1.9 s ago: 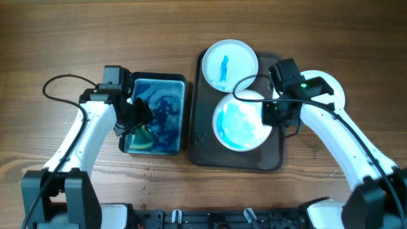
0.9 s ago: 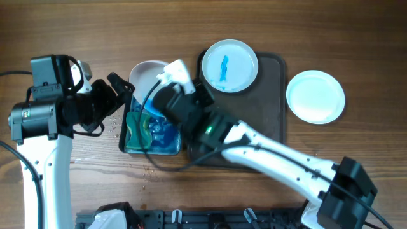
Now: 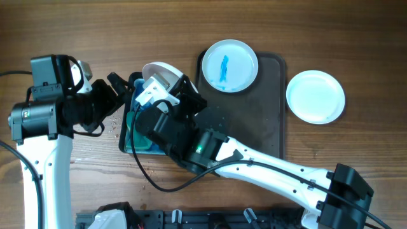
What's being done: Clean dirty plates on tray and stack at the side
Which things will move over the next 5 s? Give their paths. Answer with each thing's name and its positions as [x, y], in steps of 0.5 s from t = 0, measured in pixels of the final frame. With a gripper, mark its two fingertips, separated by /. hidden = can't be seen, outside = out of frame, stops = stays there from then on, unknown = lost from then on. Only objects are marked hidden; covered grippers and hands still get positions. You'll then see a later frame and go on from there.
white plate: [168, 83] [167, 80] [167, 72] [172, 72] [201, 60] [263, 56] [323, 88] [316, 96] stops
pale blue plate: [230, 66] [230, 66] [230, 66] [230, 66] [230, 66] [230, 66] [230, 66] [230, 66] [230, 66] [232, 71] [235, 89]
robot's right gripper: [185, 77]/[185, 77] [180, 71]/[180, 71] [180, 64]/[180, 63] [180, 64]/[180, 64] [210, 72]/[210, 72] [324, 60]/[324, 61] [343, 103]/[350, 112] [294, 54]/[307, 57] [251, 49]/[272, 47] [255, 70]/[255, 70] [281, 84]/[282, 84]

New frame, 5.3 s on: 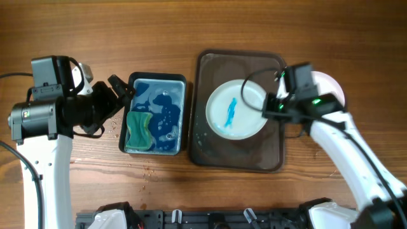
pale blue plate: [237, 109] [235, 124] [236, 124] [236, 125] [236, 125] [236, 125] [236, 125] [236, 125] [236, 125] [238, 123] [236, 120]
green sponge: [139, 131] [139, 131] [141, 129] [148, 127] [152, 129] [153, 132] [153, 135] [150, 133] [154, 108] [169, 96] [219, 107]
robot's left gripper: [109, 113]/[134, 91] [120, 116]/[147, 100] [138, 143]/[150, 137] [147, 133]/[158, 128] [141, 114]/[151, 110] [137, 120]/[154, 113] [147, 131]/[159, 127] [151, 131]/[151, 131] [152, 97]/[152, 97] [169, 90]/[169, 90] [226, 98]/[226, 98]
robot's right gripper: [267, 110]/[267, 110] [261, 120]/[271, 119] [260, 114]/[269, 113] [260, 113]/[267, 113] [259, 112]/[266, 113] [257, 112]/[264, 113] [257, 112]/[264, 112] [259, 110]/[269, 112] [261, 116]/[272, 117] [263, 120]/[266, 120] [262, 120]/[262, 120]

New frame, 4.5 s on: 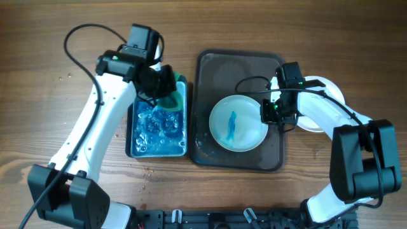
pale blue plate: [238, 123] [236, 120] [234, 119] [234, 118] [235, 117] [234, 117] [234, 117] [234, 117] [233, 117] [233, 117] [219, 112]
green sponge: [170, 95] [223, 108] [220, 118] [232, 118] [243, 123] [245, 125] [246, 123] [246, 123] [216, 122] [178, 108] [165, 120]
robot's left gripper: [171, 89]/[171, 89] [230, 101]/[230, 100] [220, 116]/[220, 116] [232, 109]/[232, 109] [254, 126]/[255, 126] [215, 121]/[215, 121] [230, 109]/[231, 109] [250, 125]/[251, 125] [212, 119]/[212, 119] [173, 98]/[173, 98] [144, 127]/[155, 123]

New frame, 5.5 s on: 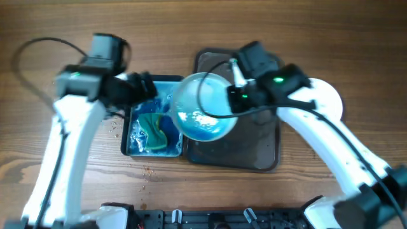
pale blue plate: [204, 107] [184, 97] [165, 87] [153, 81] [153, 80] [153, 80] [163, 78] [207, 64] [296, 82] [303, 103] [306, 111]
robot's left gripper: [121, 105]/[153, 91] [80, 117]/[113, 95] [78, 118]/[112, 96] stops
robot's right gripper: [235, 99]/[235, 99] [193, 82]/[193, 82] [174, 77]/[174, 77] [171, 78]/[171, 78] [170, 77]/[170, 77] [170, 77]/[170, 77] [173, 80]/[173, 80] [244, 58]/[244, 58] [327, 95]/[327, 95] [320, 102]/[338, 117] [256, 118]/[280, 114]

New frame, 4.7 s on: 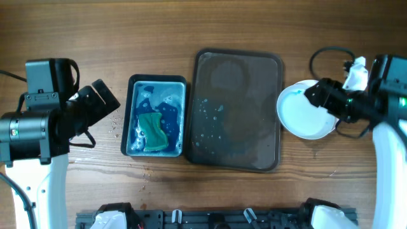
robot's left gripper: [76, 118]/[110, 96] [76, 118]/[110, 96] [76, 118]/[110, 96] [76, 118]/[110, 96] [76, 118]/[110, 96] [76, 118]/[110, 96] [74, 86]/[110, 68] [112, 100]/[147, 104] [124, 117]/[156, 123] [129, 121]/[159, 126] [129, 121]/[159, 126]
robot's right gripper: [305, 93]/[323, 103] [244, 128]/[269, 129] [264, 115]/[296, 99] [268, 131]/[299, 118] [264, 129]/[294, 115] stops

